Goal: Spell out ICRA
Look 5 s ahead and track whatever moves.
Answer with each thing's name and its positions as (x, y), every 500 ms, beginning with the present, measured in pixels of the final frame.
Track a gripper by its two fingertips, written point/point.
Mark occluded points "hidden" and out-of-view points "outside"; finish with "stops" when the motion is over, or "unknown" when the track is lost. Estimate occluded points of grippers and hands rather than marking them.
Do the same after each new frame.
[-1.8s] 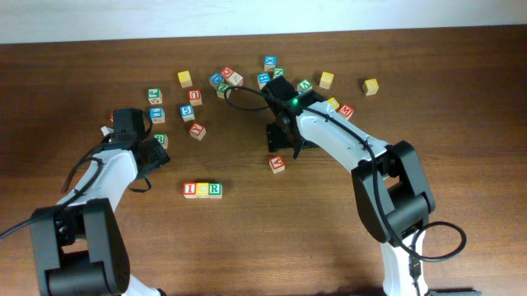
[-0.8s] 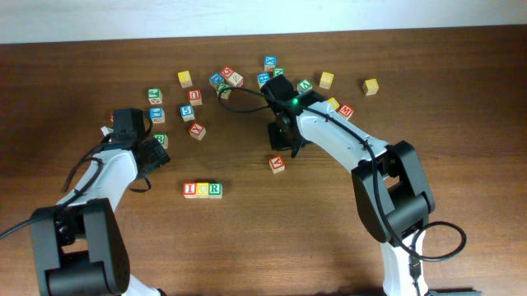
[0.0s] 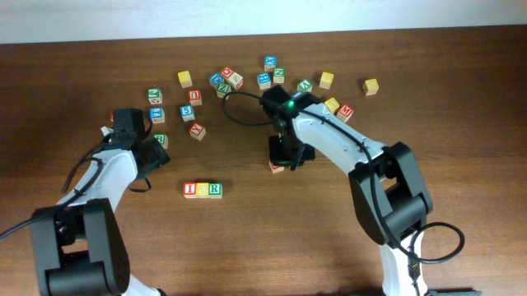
red letter A block: (277, 164) hidden hidden hidden hidden (264, 167) (264, 167) (264, 167) (264, 167) (264, 167) hidden
robot's right gripper: (287, 164)/(289, 164) (275, 175)/(279, 175) (269, 178)/(275, 177) (263, 175)/(276, 174) (261, 177)/(277, 176) (246, 167)/(275, 165) (241, 160)/(276, 157) (246, 158)/(277, 156) (252, 159)/(283, 156) (256, 160)/(287, 156) (262, 159)/(281, 157)

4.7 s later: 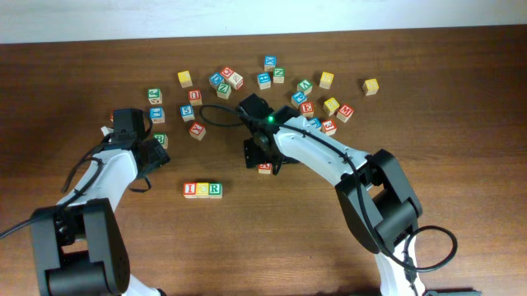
red letter A block: (264, 167) hidden hidden hidden (270, 167) (271, 167) (263, 176) (248, 189) (243, 189) stops
robot's right gripper: (255, 160)/(286, 156) (262, 162)/(280, 160) (264, 165)/(277, 164) (265, 164)/(275, 164) (264, 165)/(275, 164) (263, 162)/(275, 162) (262, 168)/(269, 168) (241, 189)/(248, 188) (238, 186)/(245, 185) (235, 185)/(246, 184) (230, 178)/(248, 176)

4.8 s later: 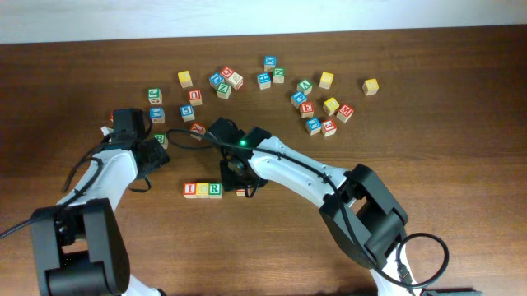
robot's right gripper: (230, 183)/(248, 181) (236, 171)/(255, 168) (246, 172)/(278, 169) (254, 176)/(280, 173) (261, 182)/(284, 179) (259, 182)/(284, 178) (262, 182)/(278, 180) (256, 186)/(269, 185) (255, 187)/(268, 185) (254, 186)/(267, 185) (250, 186)/(263, 185)

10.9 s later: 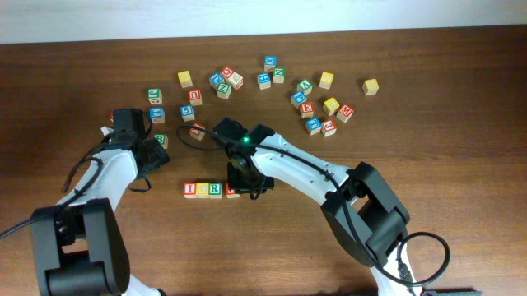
robot's right gripper: (242, 190)/(251, 190) (242, 190)/(251, 190) (242, 190)/(251, 190) (236, 193)/(245, 192) (246, 203)/(251, 203) (235, 211)/(237, 211) (231, 209)/(233, 208) stops

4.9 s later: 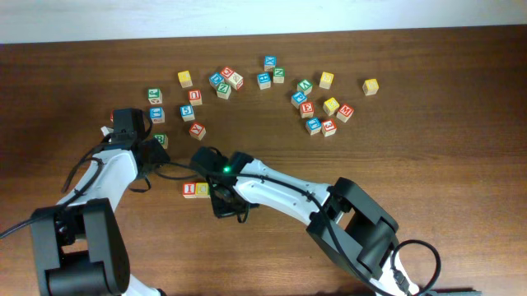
robot's right gripper: (232, 209)/(233, 209) (229, 207)/(230, 207) (226, 206)/(229, 206) (227, 206)/(229, 206) (226, 205)/(229, 205) (226, 205)/(229, 204) (234, 210)/(234, 210) (263, 178)/(272, 178) (278, 167)/(288, 167) (273, 161)/(308, 159) (292, 151)/(327, 145)

